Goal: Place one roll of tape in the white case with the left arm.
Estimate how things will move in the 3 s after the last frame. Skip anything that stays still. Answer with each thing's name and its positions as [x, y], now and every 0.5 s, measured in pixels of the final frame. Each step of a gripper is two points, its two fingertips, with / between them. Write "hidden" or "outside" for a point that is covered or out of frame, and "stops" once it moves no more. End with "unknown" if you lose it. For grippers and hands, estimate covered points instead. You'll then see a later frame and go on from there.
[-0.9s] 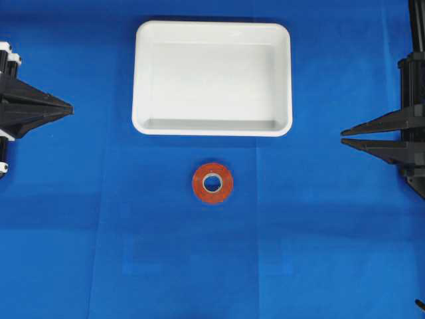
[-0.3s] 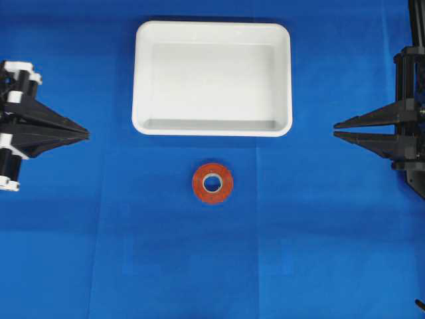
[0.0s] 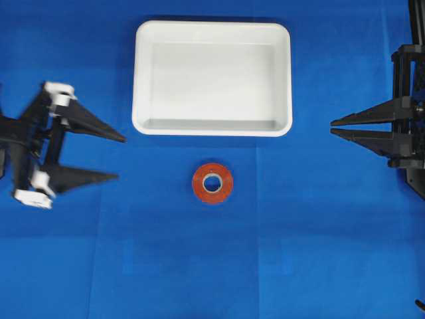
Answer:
red tape roll: [212, 183] [212, 183] [212, 183] [212, 183] [212, 183] [210, 180] [210, 80]
robot's left gripper: [124, 138]/[114, 179] [190, 161]/[182, 211] [211, 175]/[207, 220] [216, 177]/[214, 218] [209, 189]/[208, 203] [210, 185]/[209, 200] [213, 86]/[215, 101]
robot's right gripper: [338, 111]/[338, 111] [334, 112]/[334, 112] [332, 112]/[332, 112] [332, 114]/[332, 114] stops

